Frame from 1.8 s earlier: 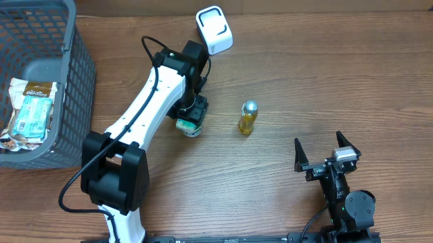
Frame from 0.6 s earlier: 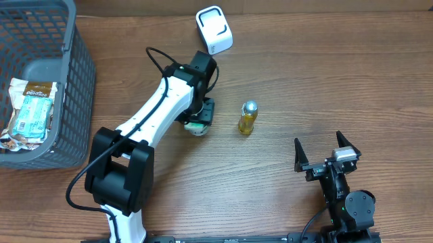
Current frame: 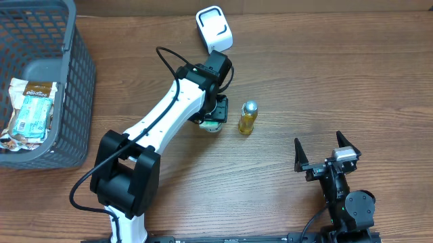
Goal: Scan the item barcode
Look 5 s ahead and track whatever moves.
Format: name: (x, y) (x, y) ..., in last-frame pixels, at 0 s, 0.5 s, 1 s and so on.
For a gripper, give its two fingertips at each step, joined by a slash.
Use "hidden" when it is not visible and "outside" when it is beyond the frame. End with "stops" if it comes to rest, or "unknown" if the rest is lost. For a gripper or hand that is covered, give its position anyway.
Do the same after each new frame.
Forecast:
robot's left gripper: (200, 116)/(220, 117) (204, 118)/(224, 119) (205, 120)/(226, 120) (202, 117)/(231, 118) (173, 81)/(204, 79) (110, 62)/(141, 57) (36, 63)/(70, 48) outside/(10, 65) outside/(22, 112) (12, 135)/(36, 112) (19, 133)/(35, 116)

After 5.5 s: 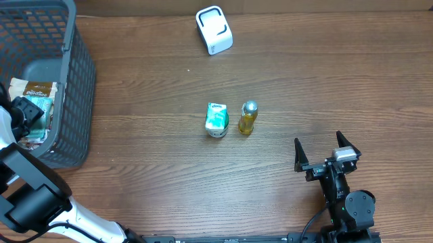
teal wipes packet: (32, 117) (34, 117) (34, 115) (49, 90) (68, 59) (100, 49) (153, 71) (183, 97) (182, 112) (183, 120) (183, 124)
robot's left gripper: (21, 133)/(37, 116) (26, 137)/(41, 120) (34, 128)/(34, 128) (6, 84)/(6, 84) (31, 54)/(31, 53) (101, 62)/(101, 62) (151, 82)/(151, 82) (176, 112)/(176, 112) (175, 127)/(176, 126) (174, 128)/(178, 125) (167, 134)/(188, 121)

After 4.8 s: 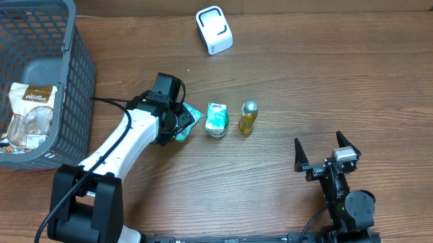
teal wipes packet: (184, 122) (182, 127) (181, 127) (180, 127) (179, 127) (179, 127) (179, 127) (179, 127) (179, 126) (183, 126) (195, 124)
robot's left gripper: (169, 134)/(186, 120) (172, 131)/(186, 126) (167, 129)/(180, 127) (165, 135)/(181, 133) (166, 115)/(184, 113) (171, 121)/(183, 120) (168, 122)/(185, 121) (165, 111)/(165, 111) (159, 114)/(159, 114) (168, 127)/(168, 127) (183, 126)/(183, 126)

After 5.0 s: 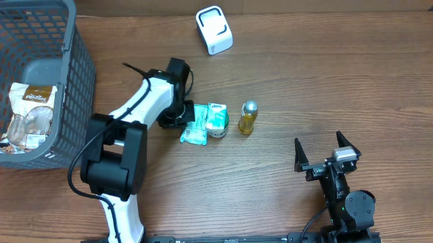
beige and brown snack pouch: (29, 118) (29, 118) (29, 118) (29, 118) (29, 118) (29, 118) (29, 118) (29, 118) (30, 118) (25, 84) (14, 48)
robot's left gripper: (183, 126)/(183, 126) (184, 126)/(184, 126) (144, 82)/(160, 82) (47, 55)/(92, 53) outside/(22, 64) (2, 112)/(38, 100) (28, 124)/(54, 116) (31, 132)/(57, 124) (35, 133)/(48, 129) (36, 102)/(36, 102) outside

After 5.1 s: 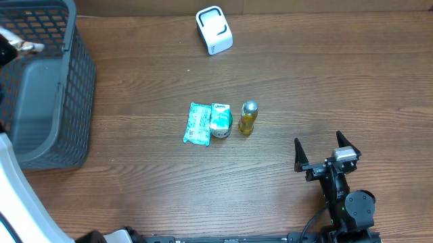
beige and brown snack pouch: (11, 41) (95, 55) (158, 79) (170, 101) (172, 111) (168, 113) (163, 115) stops
robot's left gripper: outside (98, 64)/(98, 64) (163, 89)/(163, 89) (172, 105)/(172, 105) (170, 111)/(170, 111) (166, 117)/(177, 119) (163, 116)/(174, 115) (163, 93)/(171, 92) (125, 78)/(138, 75) (130, 86)/(142, 83) (119, 95)/(156, 88)

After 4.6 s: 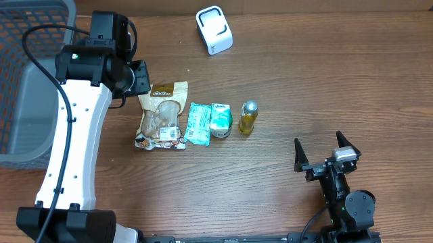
robot's left gripper: (130, 87)/(143, 85) (119, 95)/(156, 88) stops

